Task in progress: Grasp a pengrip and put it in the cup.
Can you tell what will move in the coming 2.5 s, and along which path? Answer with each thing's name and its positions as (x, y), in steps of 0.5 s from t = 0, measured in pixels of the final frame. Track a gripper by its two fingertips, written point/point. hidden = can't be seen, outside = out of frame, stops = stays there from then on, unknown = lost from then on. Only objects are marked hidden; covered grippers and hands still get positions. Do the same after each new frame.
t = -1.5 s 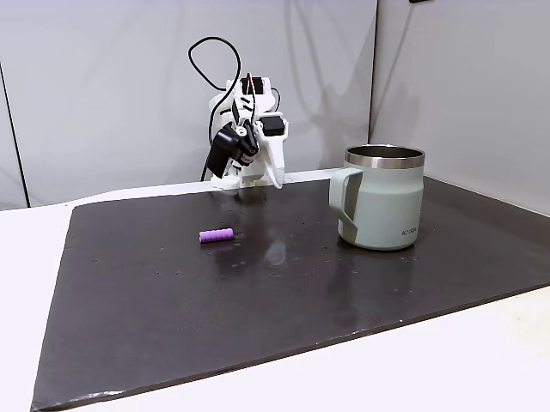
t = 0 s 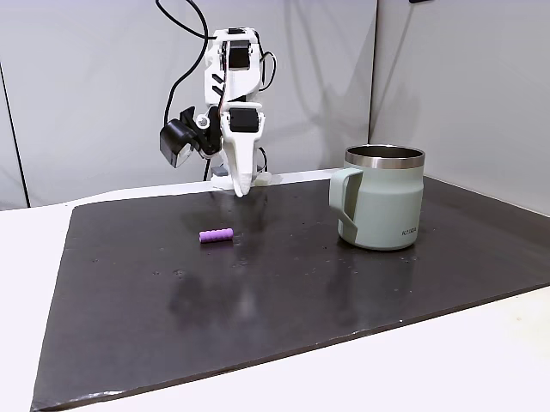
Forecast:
purple pen grip: (216, 235) (216, 235) (211, 229) (260, 151) (308, 128) (356, 119)
white robot gripper: (244, 195)/(240, 197) (217, 221)/(212, 216) (217, 231)/(211, 227) (266, 153)/(261, 150) (315, 130)/(307, 127) (364, 120)/(352, 118)

